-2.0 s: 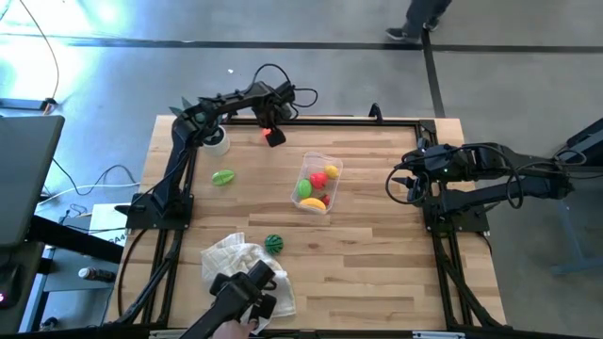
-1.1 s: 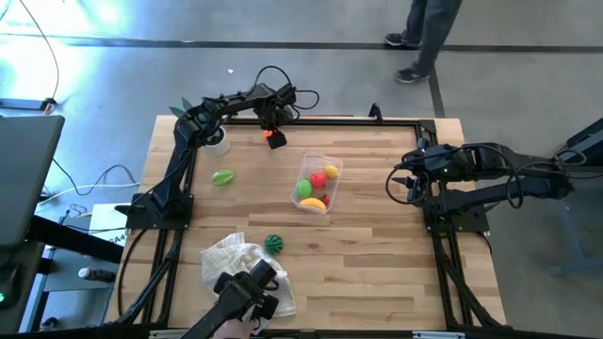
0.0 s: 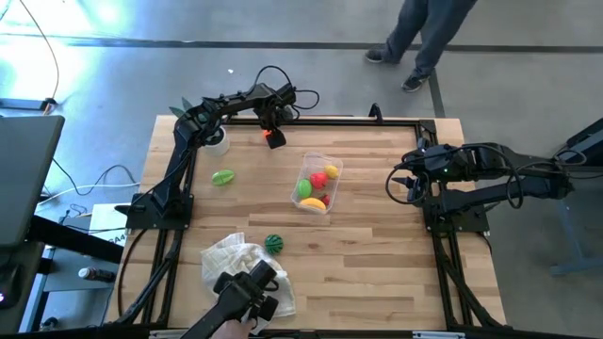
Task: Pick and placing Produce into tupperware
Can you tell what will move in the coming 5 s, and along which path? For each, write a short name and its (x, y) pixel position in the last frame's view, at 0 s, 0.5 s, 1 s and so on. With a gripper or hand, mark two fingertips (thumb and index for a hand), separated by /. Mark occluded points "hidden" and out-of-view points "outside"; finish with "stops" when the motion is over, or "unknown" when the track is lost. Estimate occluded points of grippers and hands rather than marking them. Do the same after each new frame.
orange toy fruit: (268, 135) (268, 136) (284, 131) (306, 136) (320, 158) (323, 178) (323, 188) stops
robot's left gripper: (270, 129)/(273, 139) (268, 133)/(271, 143) (281, 132)/(282, 142) (314, 123)/(309, 137) (327, 154)/(319, 166) (329, 174)/(320, 184) (329, 184)/(320, 193) (326, 187)/(317, 196) stops

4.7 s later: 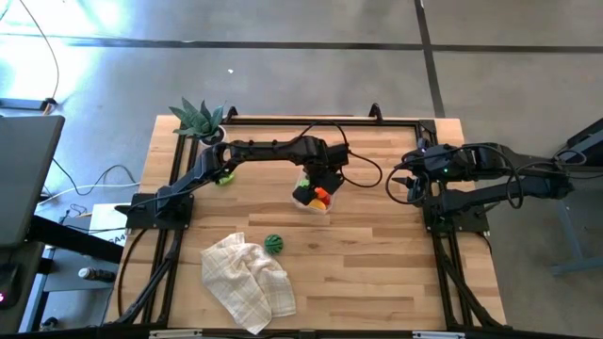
robot's left gripper: (328, 185)/(317, 198) (325, 184)/(315, 196) (319, 174)/(309, 186) (306, 172)/(298, 184) (301, 155)/(296, 167) (289, 130)/(286, 144) (251, 149)/(251, 162) (226, 162)/(229, 174) (224, 166)/(226, 178) (230, 161)/(232, 174) (222, 169)/(225, 181)

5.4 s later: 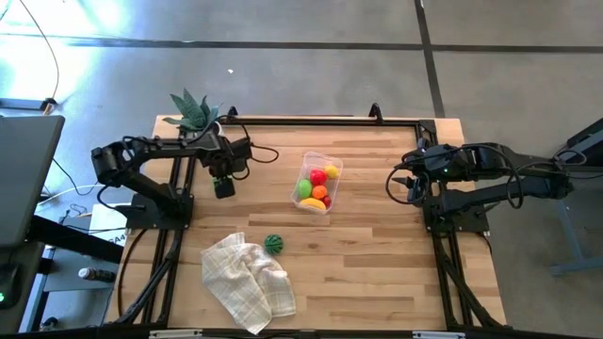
light green toy vegetable: (222, 177) (224, 178) (225, 179) (226, 180) (227, 181) (228, 181) (236, 178) (267, 161) (299, 143) (311, 159) (315, 170)
robot's left gripper: (222, 171)/(224, 183) (225, 175)/(227, 187) (224, 177)/(226, 189) (227, 181)/(228, 192) (227, 178)/(227, 192) (228, 181)/(229, 193) (235, 179)/(236, 189) (270, 165)/(270, 175) (306, 135)/(304, 149) (317, 155)/(313, 167) (317, 168)/(313, 178)

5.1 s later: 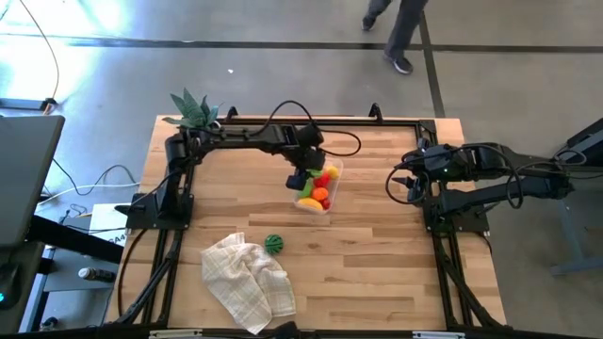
passerby's left hand: outside (435, 34)/(423, 46) (497, 130)/(484, 139) (556, 243)/(537, 250) outside outside outside outside outside outside outside
robot's left gripper: (317, 168)/(314, 176) (319, 160)/(315, 170) (317, 160)/(315, 167) (306, 158)/(304, 162) (291, 165)/(291, 168) (289, 213)/(288, 218) (272, 259)/(270, 264) (255, 270)/(256, 274) (274, 244)/(276, 248) (276, 219)/(280, 236) (275, 231)/(278, 248)

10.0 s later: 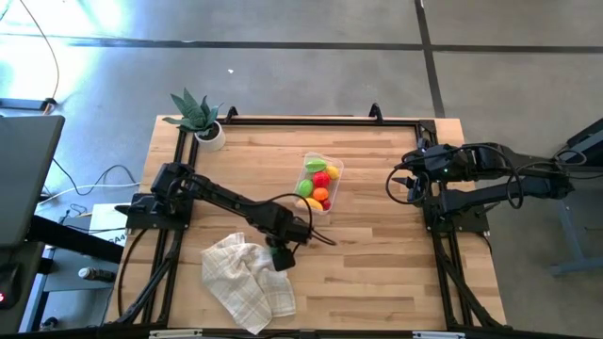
striped toy watermelon: (278, 246) (296, 241) (317, 219) (322, 187) (314, 175) (310, 172) stops
robot's left gripper: (279, 241)/(282, 257) (298, 241)/(300, 259) (319, 215)/(321, 237) (326, 163)/(328, 184) (313, 163)/(313, 175) (304, 170)/(304, 180) (296, 183)/(295, 193) (289, 194)/(285, 203) (295, 190)/(291, 200) (310, 192)/(308, 202) (318, 193)/(318, 204)

